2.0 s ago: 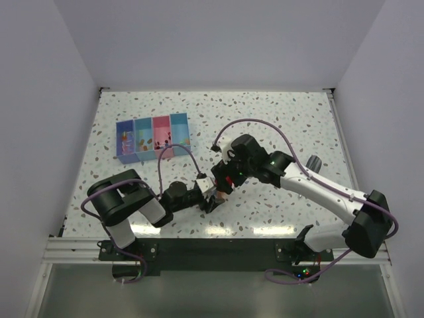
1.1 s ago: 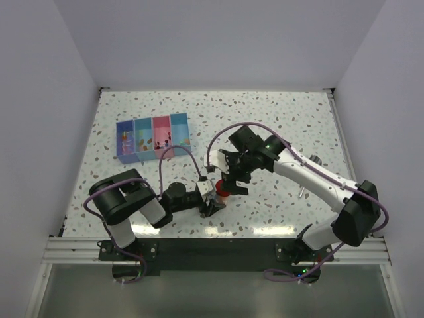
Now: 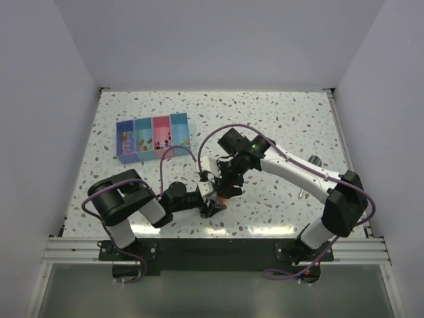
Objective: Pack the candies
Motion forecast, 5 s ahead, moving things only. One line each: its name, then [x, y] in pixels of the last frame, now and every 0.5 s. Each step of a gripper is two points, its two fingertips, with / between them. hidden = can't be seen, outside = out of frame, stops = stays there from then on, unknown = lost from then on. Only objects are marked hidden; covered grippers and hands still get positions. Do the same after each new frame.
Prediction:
robot's right gripper: [226, 197]/[223, 182] [219, 194]/[224, 180] [213, 190]/[226, 180] [216, 189]/[227, 169] [229, 199]/[227, 176] [226, 201]/[223, 178] [226, 201]/[222, 180] [225, 200]/[222, 182] [225, 200]/[222, 184] [222, 198]/[223, 183] [214, 191]/[222, 179]

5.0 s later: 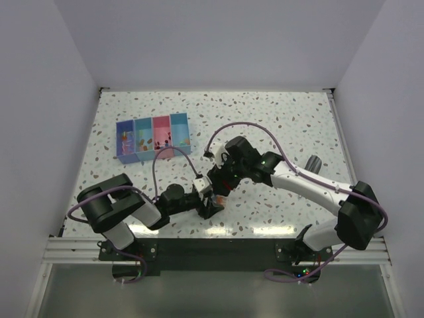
red jar lid: [223, 185] [223, 184] [225, 189] [228, 193] [231, 193] [230, 194] [226, 192] [222, 186] [222, 183] [224, 186] [228, 192]
clear candy jar: [219, 197] [219, 196] [221, 199] [224, 202] [226, 203] [224, 203] [221, 202] [218, 197] [218, 194] [220, 197] [223, 202]
robot's left gripper: [217, 193]/[224, 206] [218, 192]/[226, 203] [220, 194]/[227, 207] [225, 198]/[229, 212] [228, 197]/[231, 212] [228, 196]/[231, 211] [221, 197]/[226, 211] [217, 191]/[224, 204] [216, 187]/[225, 199] [219, 191]/[226, 204] [223, 197]/[228, 211]
robot's right gripper: [214, 191]/[222, 179] [214, 189]/[230, 177] [223, 185]/[232, 164] [235, 199]/[234, 176] [233, 204]/[230, 181] [233, 202]/[231, 186] [225, 201]/[228, 187] [217, 192]/[228, 182] [215, 189]/[234, 177] [229, 192]/[237, 169] [234, 204]/[232, 181]

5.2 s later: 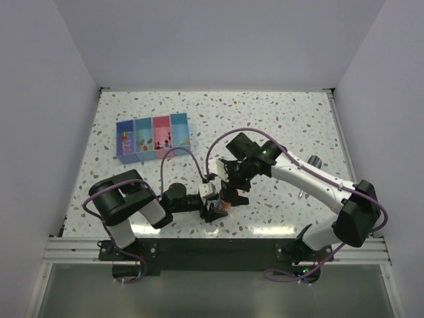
red jar lid: [230, 194] [230, 194] [229, 193] [225, 187] [223, 184] [216, 188] stops
clear candy jar: [224, 204] [224, 204] [223, 203] [220, 198] [219, 196] [215, 197] stops
robot's left gripper: [225, 198]/[228, 213] [226, 198]/[229, 212] [223, 195]/[228, 210] [219, 191]/[225, 204] [217, 189]/[225, 202] [214, 190]/[223, 204] [203, 184]/[216, 202] [171, 163]/[192, 173] [109, 141]/[138, 134] [97, 142]/[127, 134] [101, 140]/[132, 133]
robot's right gripper: [232, 205]/[229, 182] [231, 204]/[229, 188] [227, 201]/[229, 187] [219, 194]/[229, 184] [217, 192]/[235, 181] [222, 181]/[241, 169] [232, 169]/[255, 158] [270, 150]/[298, 147] [316, 144]/[349, 148] [317, 144]/[351, 148] [317, 141]/[351, 145]

